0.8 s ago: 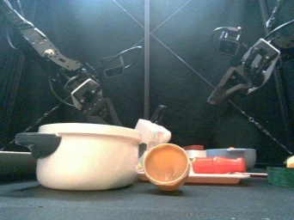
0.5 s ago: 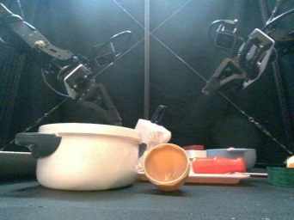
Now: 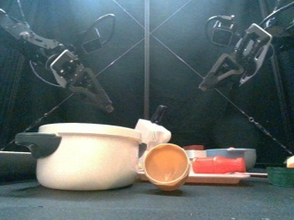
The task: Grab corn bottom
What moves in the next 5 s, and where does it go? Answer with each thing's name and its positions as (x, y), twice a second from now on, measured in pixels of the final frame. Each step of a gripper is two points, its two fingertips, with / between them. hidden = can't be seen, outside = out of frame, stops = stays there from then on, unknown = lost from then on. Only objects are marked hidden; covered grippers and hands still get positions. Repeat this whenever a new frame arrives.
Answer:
left gripper: (111, 111)/(109, 110) (110, 119)/(108, 118) (109, 128)/(107, 127) (107, 133)/(105, 132) (104, 133)/(102, 132) (104, 133)/(102, 132) (103, 133)/(101, 132) (103, 133)/(101, 132) (102, 134)/(100, 133) (101, 136)/(99, 135) (101, 137)/(99, 136)
right gripper: (203, 90)/(200, 87) (196, 101)/(193, 98) (189, 112)/(186, 110) (198, 117)/(194, 115) (233, 121)/(229, 119) (268, 137)/(263, 135) (286, 154)/(279, 152) (292, 162)/(287, 161) (292, 163)/(287, 163) (292, 163)/(290, 163) (292, 163)/(292, 163)

